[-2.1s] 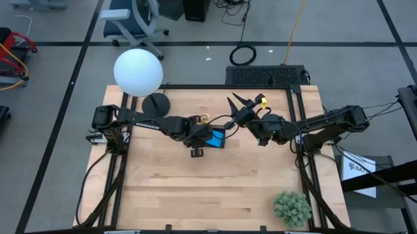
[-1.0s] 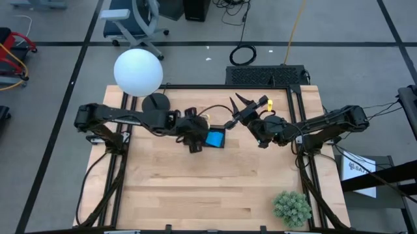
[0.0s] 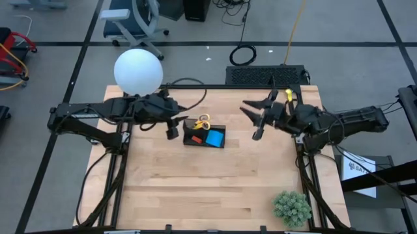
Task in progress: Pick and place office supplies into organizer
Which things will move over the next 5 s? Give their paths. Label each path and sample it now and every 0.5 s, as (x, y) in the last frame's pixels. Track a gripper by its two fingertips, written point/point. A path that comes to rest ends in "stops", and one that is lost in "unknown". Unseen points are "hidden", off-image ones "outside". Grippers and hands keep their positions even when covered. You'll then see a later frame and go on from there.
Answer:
robot's left gripper: (188, 108)/(190, 116) (175, 104)/(177, 111) (166, 105)/(168, 112) (159, 108)/(160, 115) (154, 110)/(155, 117) (149, 112)/(150, 119) (145, 112)/(146, 120) (144, 118)/(143, 125) (146, 118)/(146, 126) (147, 118)/(147, 126) (149, 119)/(149, 127)
robot's right gripper: (240, 108)/(242, 102) (247, 107)/(248, 101) (259, 106)/(260, 101) (273, 105)/(273, 100) (283, 111)/(283, 105) (293, 112)/(292, 107) (296, 113)/(295, 108) (296, 119)/(295, 114) (292, 118)/(292, 113) (288, 117)/(288, 112) (287, 118)/(287, 113)

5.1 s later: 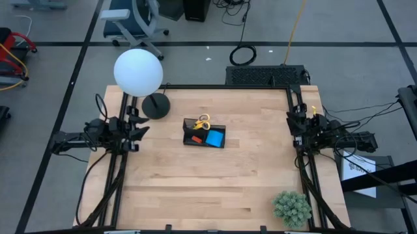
robot's left gripper: (150, 120)/(150, 128) (152, 121)/(152, 129) (154, 123)/(154, 130) (156, 124)/(157, 131) (159, 125)/(160, 133) (162, 127)/(163, 134) (163, 132)/(164, 139) stops
robot's right gripper: (286, 118)/(286, 113) (283, 119)/(283, 114) (272, 122)/(273, 117) (264, 128)/(265, 123) (261, 134)/(262, 129) (261, 135)/(261, 130) (260, 136)/(261, 131) (259, 137)/(260, 132) (259, 137)/(259, 132) (259, 139)/(259, 134) (259, 142)/(259, 137)

